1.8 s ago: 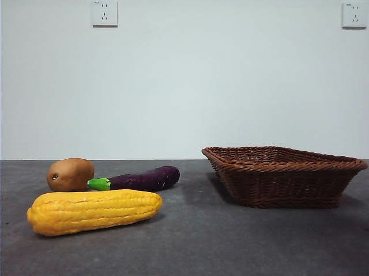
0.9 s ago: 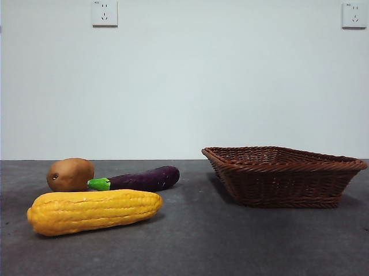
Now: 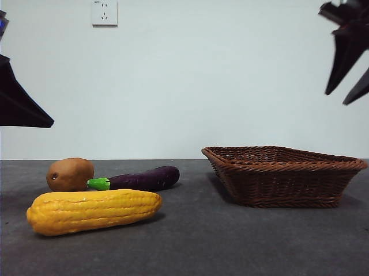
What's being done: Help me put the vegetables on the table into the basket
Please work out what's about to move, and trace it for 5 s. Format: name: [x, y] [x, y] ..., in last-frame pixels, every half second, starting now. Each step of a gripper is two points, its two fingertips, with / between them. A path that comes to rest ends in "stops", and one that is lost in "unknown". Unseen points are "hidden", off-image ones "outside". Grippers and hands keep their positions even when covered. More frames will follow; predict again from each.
brown wicker basket: [284, 176] [284, 176] [283, 176] [285, 130] [294, 64] [294, 65] [296, 72] [294, 79] [294, 82] stops
yellow corn cob: [94, 212] [94, 212] [94, 212] [94, 212] [94, 212] [95, 205] [179, 56] [221, 38] [244, 81] [254, 92] [254, 92]
left gripper: [50, 126]/[54, 121] [64, 124]/[68, 118] [67, 126]/[71, 121] [65, 127]/[81, 115] [65, 195]/[99, 199] [76, 208]/[100, 218] [163, 64]/[189, 59] [208, 51]/[232, 30] [182, 79]/[217, 40] [78, 118]/[128, 107] [55, 166]/[103, 163]
right gripper: [327, 94]/[345, 104] [299, 137]/[339, 147] [301, 161]/[323, 164] [313, 118]/[320, 117] [329, 49]/[337, 48] [330, 50]/[338, 49] [330, 56]/[338, 55] [325, 61]/[334, 60] [323, 64]/[332, 62] stops

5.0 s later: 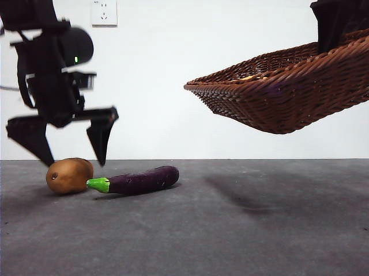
brown potato: [70, 175] [96, 118] [145, 59] [263, 24] [306, 64] [312, 65] [313, 65] [313, 65] [312, 66] [310, 65] [312, 63]
purple eggplant with green stem: [135, 181] [135, 181] [135, 181] [135, 181] [135, 181] [135, 181] [135, 181] [141, 142] [168, 65] [220, 17] [257, 41]
left gripper: [54, 168]/[103, 166] [79, 120]/[122, 112] [129, 72]/[165, 55] [245, 42]/[279, 1] [223, 62]/[276, 15] [144, 123]/[183, 113] [127, 176]/[156, 180] [134, 145]/[157, 150] [168, 72]/[186, 65] [224, 33]/[242, 13] [249, 50]/[274, 27]

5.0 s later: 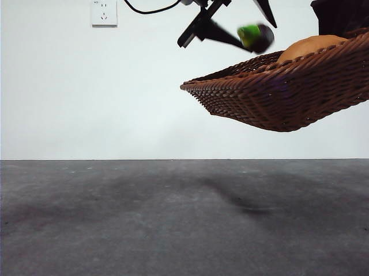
brown wicker basket: [292, 81] [298, 114] [292, 154] [288, 173] stops
yellow corn cob: hidden [257, 136] [252, 156] [251, 169] stops
brown potato: [313, 62] [307, 102] [295, 146] [289, 166] stops
purple eggplant with green stem: [257, 38] [255, 101] [251, 147] [249, 161] stops
left gripper: [251, 52]/[276, 28] [184, 16]/[221, 8] outside outside outside outside outside outside outside outside outside
right gripper: [324, 62]/[333, 60] [326, 96]/[334, 95] [317, 140]/[324, 139] [308, 159]/[326, 161] [329, 77]/[354, 84] outside outside outside outside outside outside

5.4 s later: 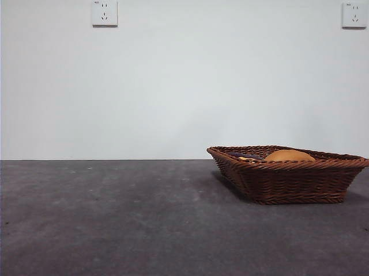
right gripper: outside [366, 52]/[368, 60] [344, 28]/[368, 37] outside outside outside outside outside outside outside outside

